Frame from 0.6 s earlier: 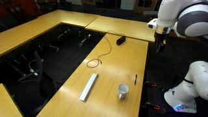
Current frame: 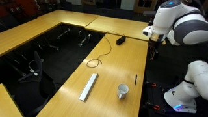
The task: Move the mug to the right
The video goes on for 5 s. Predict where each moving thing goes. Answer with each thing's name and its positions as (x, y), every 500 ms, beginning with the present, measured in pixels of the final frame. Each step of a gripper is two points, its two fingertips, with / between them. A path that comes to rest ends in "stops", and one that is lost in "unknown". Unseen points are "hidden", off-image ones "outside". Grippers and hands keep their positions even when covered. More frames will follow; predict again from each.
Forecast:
white mug: (123, 91) (123, 91) (123, 91) (123, 91) (123, 92) (125, 93) (124, 89) (125, 76) (128, 73) (130, 71) (131, 70)
gripper: (148, 51)/(151, 60) (138, 66)/(140, 75) (130, 76)/(132, 85) (126, 82)/(126, 90) (124, 85)/(124, 90) (125, 87)/(125, 88) (124, 84)/(124, 85) (126, 71)/(126, 72) (130, 67)/(129, 68) (133, 66)/(133, 66) (133, 65)/(132, 67)

